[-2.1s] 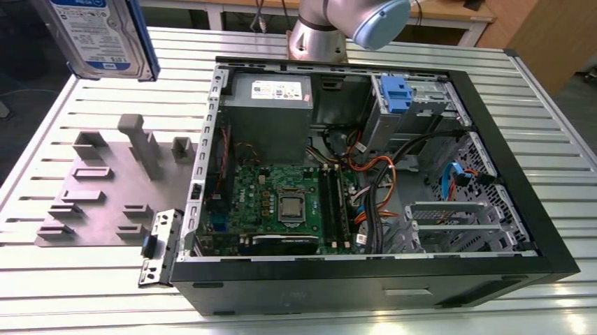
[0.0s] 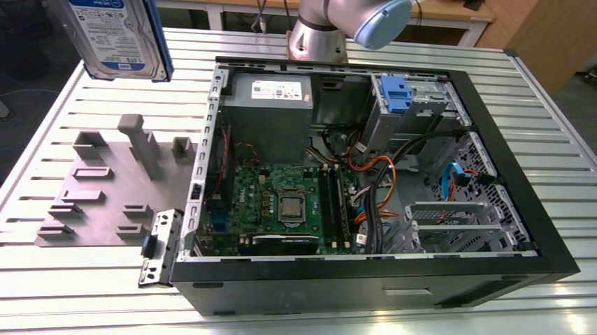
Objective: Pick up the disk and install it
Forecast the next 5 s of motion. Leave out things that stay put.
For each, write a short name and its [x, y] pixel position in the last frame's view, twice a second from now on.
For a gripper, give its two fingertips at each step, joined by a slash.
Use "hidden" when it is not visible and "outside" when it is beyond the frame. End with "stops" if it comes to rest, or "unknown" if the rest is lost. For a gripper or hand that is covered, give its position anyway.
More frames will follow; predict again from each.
hard disk in blue caddy: [111, 26] [117, 26] [124, 26] [131, 26] [136, 26] [139, 26] [139, 26] [139, 26] [140, 26] [143, 26] [145, 26]

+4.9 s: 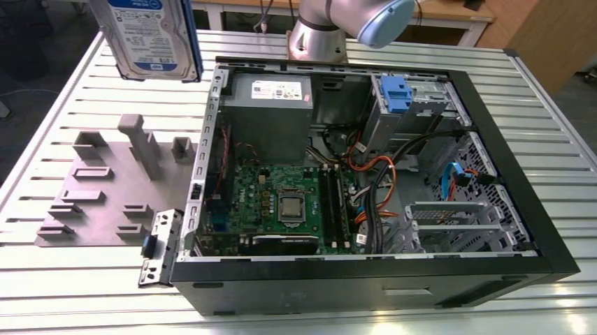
hard disk in blue caddy: [145, 26] [149, 27] [153, 27] [154, 27] [156, 27] [159, 27] [168, 27] [179, 28] [188, 28] [196, 29] [207, 29]

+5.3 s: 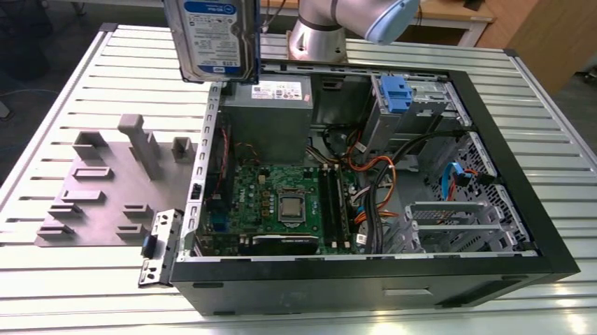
hard disk in blue caddy: [214, 30] [228, 30] [242, 31] [256, 32] [270, 32] [285, 33] [298, 33] [312, 34] [325, 35] [337, 36] [343, 37]
gripper: outside outside/[226, 0] outside/[240, 1] outside/[256, 2] outside/[272, 3] outside/[291, 4] outside/[305, 6] outside/[319, 7] outside/[335, 8] outside/[348, 9] outside/[358, 10]

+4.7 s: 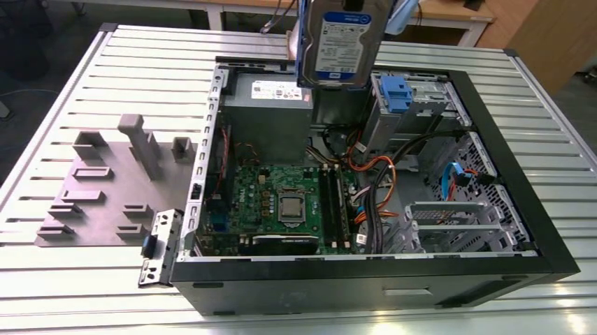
hard disk in blue caddy: [341, 36] [344, 37] [346, 37] [348, 38] [351, 38] stops
gripper: outside/[352, 9] outside/[361, 10] outside/[363, 10] [360, 0]/[363, 11] [360, 1]/[363, 11] stops

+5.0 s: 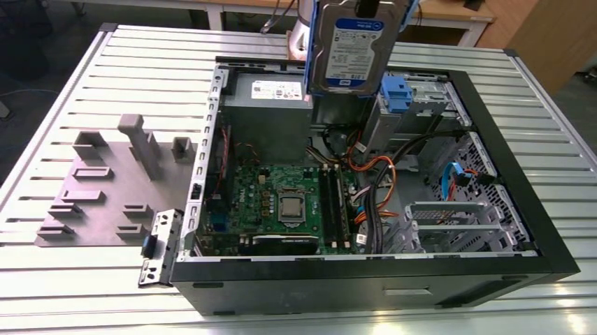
hard disk in blue caddy: [353, 42] [353, 43] [354, 44] [354, 45] [354, 46] [354, 46] [355, 47] [355, 48] [357, 53] [358, 57] [360, 62]
gripper: [362, 5]/[365, 16] [362, 7]/[366, 17] [363, 8]/[366, 19] [363, 9]/[367, 20] [363, 9]/[367, 21] [364, 10]/[367, 21] [364, 11]/[367, 22] [364, 12]/[368, 23] [365, 15]/[369, 27] [367, 21]/[371, 33] [370, 28]/[374, 40]

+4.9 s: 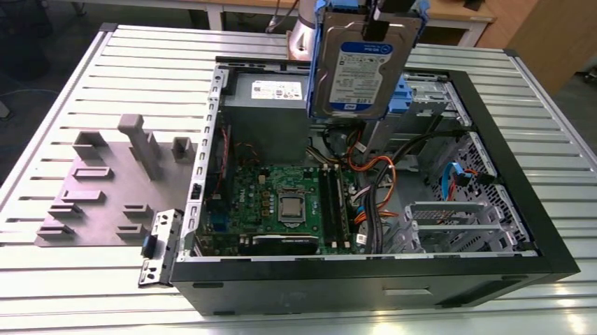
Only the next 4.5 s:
hard disk in blue caddy: [359, 61] [361, 67] [364, 74] [366, 81] [368, 89] [371, 96] [373, 104] [375, 111] [378, 119] [380, 124]
gripper: [369, 26]/[373, 39] [372, 33]/[376, 46] [374, 40]/[378, 54] [377, 46]/[381, 61] [379, 53]/[384, 68] [382, 60]/[387, 76] [384, 68]/[389, 84] [387, 75]/[392, 92] [390, 81]/[395, 100] [392, 88]/[398, 107]

